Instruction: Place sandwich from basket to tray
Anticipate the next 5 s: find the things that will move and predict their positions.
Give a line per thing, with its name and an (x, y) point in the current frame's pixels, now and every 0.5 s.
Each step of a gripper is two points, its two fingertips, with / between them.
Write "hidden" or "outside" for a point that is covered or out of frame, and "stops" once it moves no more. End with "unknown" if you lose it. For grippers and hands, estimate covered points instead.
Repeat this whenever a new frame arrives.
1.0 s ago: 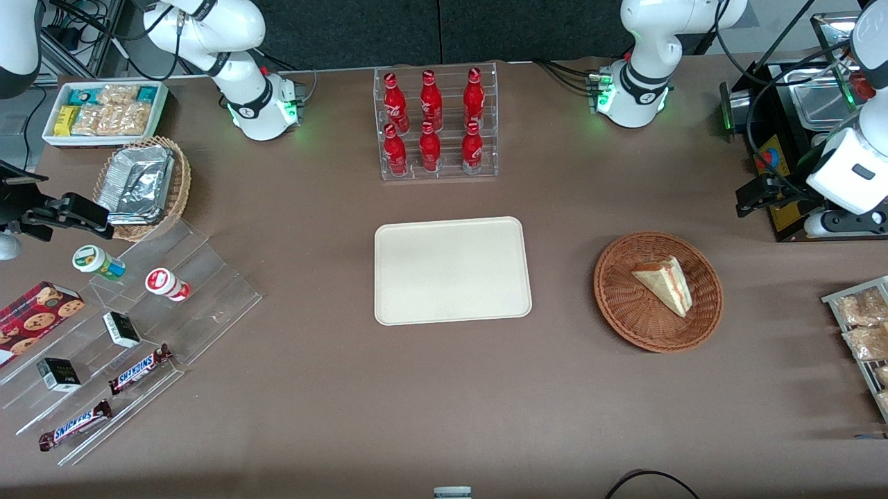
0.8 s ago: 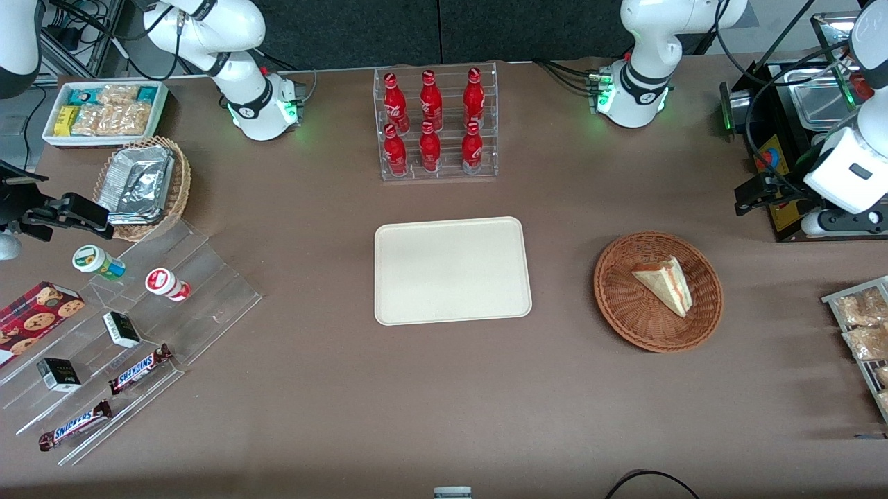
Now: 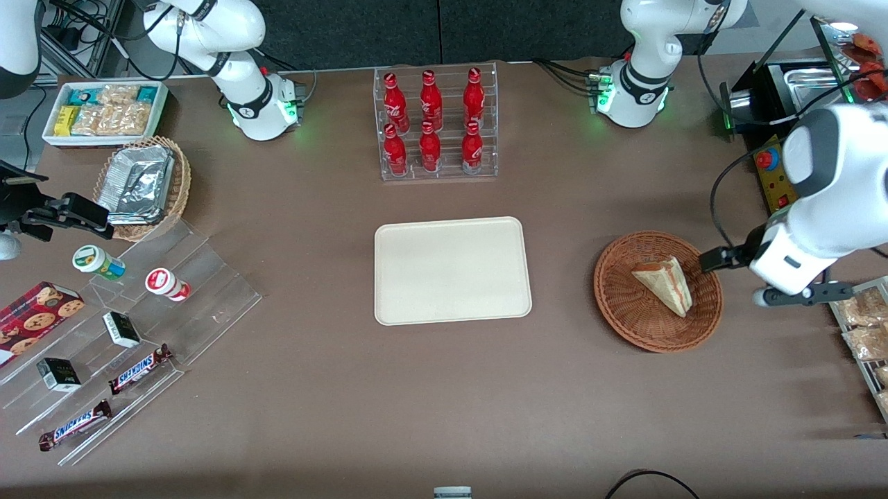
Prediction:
triangular sandwich: (666, 284) (666, 284) (666, 284) (666, 284) (667, 283) (664, 280) (610, 277) (532, 269) (480, 262) (464, 264) (462, 265)
gripper: (705, 268)/(752, 263) (683, 297)/(717, 276) (662, 295)/(691, 271) (657, 285)/(683, 262) (658, 278)/(668, 268) (663, 265)/(669, 261) (609, 257)/(615, 255) (528, 243)/(534, 242) (474, 239)/(480, 239) (460, 249)/(465, 248) (453, 251)/(473, 249)

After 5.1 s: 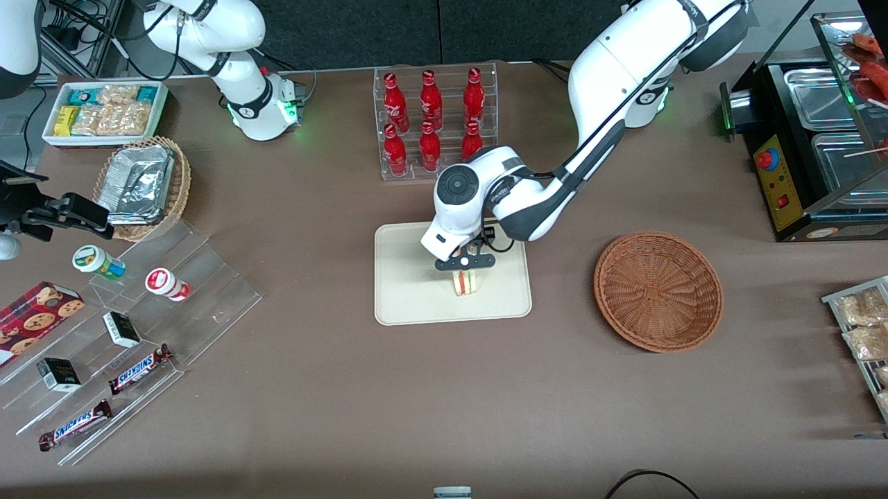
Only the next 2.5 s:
gripper: (451, 251)/(476, 248) (448, 256)/(485, 252) (491, 280)/(530, 271) (560, 291)/(603, 282) (609, 280)/(654, 272) (663, 238)/(714, 237)

